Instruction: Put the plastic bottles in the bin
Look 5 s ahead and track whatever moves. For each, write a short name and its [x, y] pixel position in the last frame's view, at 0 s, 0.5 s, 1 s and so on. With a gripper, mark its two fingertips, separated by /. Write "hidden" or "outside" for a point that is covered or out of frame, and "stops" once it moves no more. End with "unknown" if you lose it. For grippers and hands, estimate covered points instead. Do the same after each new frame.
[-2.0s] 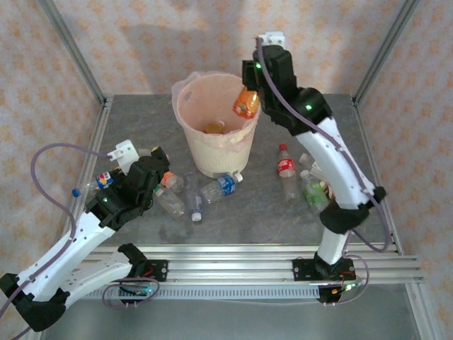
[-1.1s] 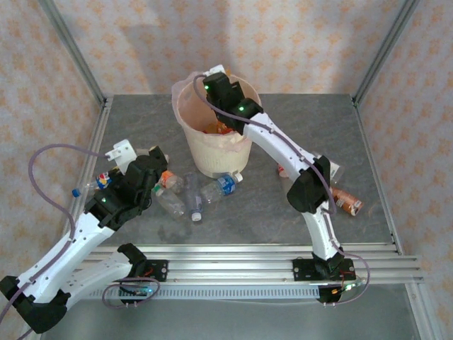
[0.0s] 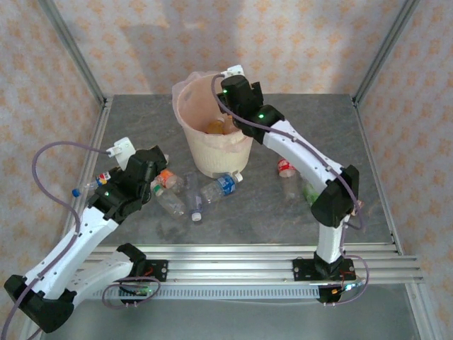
Pepsi bottle with blue cap: [105, 181] [105, 181] [105, 181] [105, 181] [105, 181] [105, 181] [105, 181] [106, 182] [106, 175] [113, 158] [145, 122]
robot's left gripper: [124, 164]/[152, 150] [122, 171]/[147, 155] [105, 187]/[118, 162] [103, 195]/[103, 169] [103, 193]/[99, 168] [102, 195]/[97, 171] [99, 197]/[94, 174] [99, 197]/[96, 181] [96, 193]/[94, 181] [92, 162]/[91, 148] [96, 112]/[99, 97]
robot's right gripper: [226, 94]/[250, 86] [243, 84]/[276, 80] [269, 111]/[302, 112] [277, 124]/[309, 128] [279, 126]/[311, 132] [280, 127]/[312, 132] [279, 127]/[311, 133] [273, 129]/[305, 134] [272, 130]/[304, 135] [274, 134]/[305, 139] [275, 137]/[306, 143]

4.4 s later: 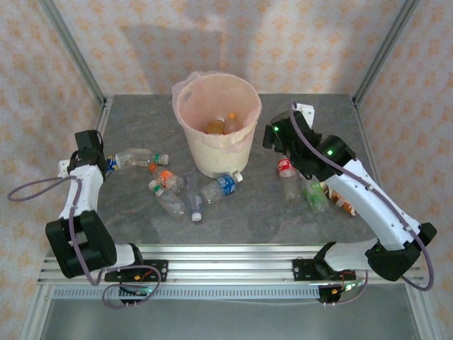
Pepsi bottle with blue cap: [106, 165] [138, 129] [170, 94] [198, 69] [204, 92] [204, 107] [209, 109] [217, 106] [218, 127] stops
robot's left gripper: [93, 175]/[91, 162] [89, 124]/[90, 109] [135, 63]/[145, 51] [193, 55]/[210, 54] [195, 82]/[213, 83] [189, 85]/[209, 85] [186, 84]/[207, 83] [191, 77]/[210, 75] [203, 93]/[215, 92] [193, 87]/[209, 84] [146, 103]/[173, 90]
robot's right gripper: [273, 132]/[305, 137] [276, 137]/[306, 143] [277, 137]/[307, 145] [281, 140]/[311, 149] [288, 140]/[317, 151] [289, 140]/[318, 151] [289, 140]/[318, 151] [290, 140]/[319, 151] [292, 143]/[321, 154] [288, 155]/[317, 165] [283, 169]/[310, 176]

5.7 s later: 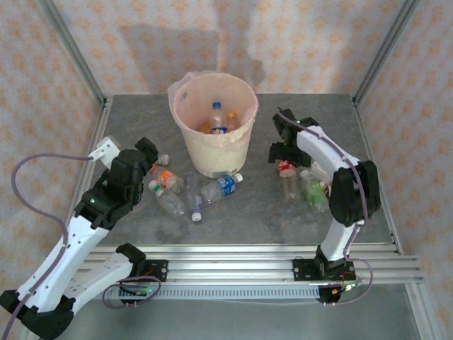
Coca-Cola bottle with red cap: [287, 174] [287, 174] [281, 174] [280, 157] [283, 129] [285, 101] [247, 66] [219, 96] [223, 104] [222, 110] [221, 117]
robot's left gripper: [119, 161]/[142, 142] [113, 176]/[136, 156] [113, 178]/[136, 158] [113, 178]/[136, 158] [117, 178]/[141, 159] [121, 178]/[145, 159] stops
robot's right gripper: [277, 161]/[301, 164] [271, 159]/[293, 160] [268, 165]/[287, 166] [270, 166]/[283, 168] [284, 135]/[299, 139] [277, 77]/[293, 82] [233, 42]/[249, 44] [208, 80]/[223, 79] [214, 89]/[228, 88] [212, 98]/[226, 96] [212, 102]/[232, 100]

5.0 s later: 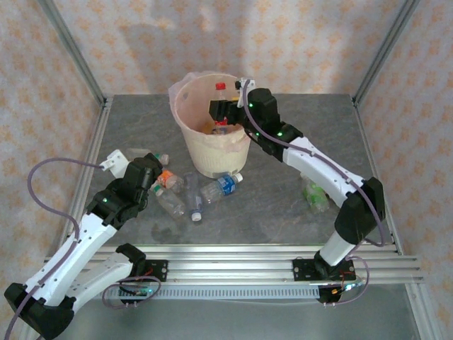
clear bottle with white cap and green neck band: [168, 200] [168, 200] [168, 200] [168, 200] [168, 200] [168, 200] [166, 201] [163, 203] [159, 172] [156, 132] [163, 84]
robot's left gripper: [125, 177]/[148, 159] [126, 177]/[149, 159] [126, 179]/[148, 160] [142, 194]/[163, 177] [149, 202]/[169, 187] [155, 206]/[175, 192] [154, 208]/[172, 195] [152, 212]/[167, 201] [148, 207]/[160, 197] [138, 163]/[151, 153] [158, 95]/[175, 91]
robot's right gripper: [212, 102]/[232, 100] [224, 97]/[245, 96] [255, 103]/[285, 109] [276, 132]/[305, 140] [277, 135]/[306, 144] [277, 135]/[306, 144] [276, 135]/[305, 144] [276, 135]/[305, 144] [276, 138]/[305, 147] [278, 140]/[307, 150] [281, 142]/[309, 153]

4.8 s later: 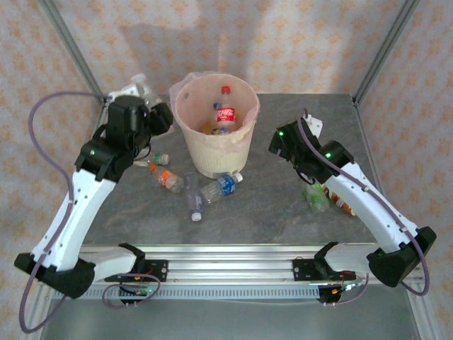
clear bottle with white cap and green neck band: [154, 106] [190, 74] [206, 99] [206, 111] [204, 121] [203, 130] stops
bottle with light green label: [314, 193] [314, 193] [314, 193] [314, 193] [314, 193] [314, 193] [314, 193] [314, 193] [309, 193] [304, 193] [301, 177]
robot's left gripper: [149, 116]/[164, 109] [183, 79]/[199, 78] [205, 99]/[220, 99] [201, 113]/[223, 111] [187, 99]/[216, 95] [172, 105]/[202, 100] [151, 117]/[181, 109] [148, 119]/[177, 110] [146, 119]/[176, 109] stops
robot's right gripper: [280, 141]/[308, 151] [282, 142]/[310, 154] [289, 148]/[317, 161] [295, 152]/[323, 164] [313, 164]/[340, 179] [312, 183]/[337, 198] [308, 181]/[332, 194] [304, 182]/[328, 193] [299, 184]/[320, 194] [295, 187]/[312, 196] [293, 193]/[304, 199]

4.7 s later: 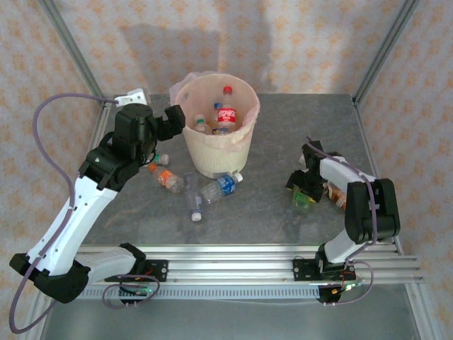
bottle with light green label: [302, 193] [301, 169] [299, 146] [287, 119] [250, 104] [226, 100] [213, 120] [210, 121] stops
robot's left gripper: [145, 119]/[175, 109] [141, 120]/[171, 110] [134, 127]/[164, 115] [134, 134]/[163, 121] stops
robot's right gripper: [292, 189]/[309, 197] [291, 192]/[302, 197] [297, 161]/[309, 167] [272, 111]/[284, 115] [228, 88]/[241, 91] [215, 102]/[228, 104] [211, 107]/[231, 109] [219, 99]/[246, 100] [278, 118]/[309, 122] [316, 159]/[343, 172] [335, 170]/[358, 187]

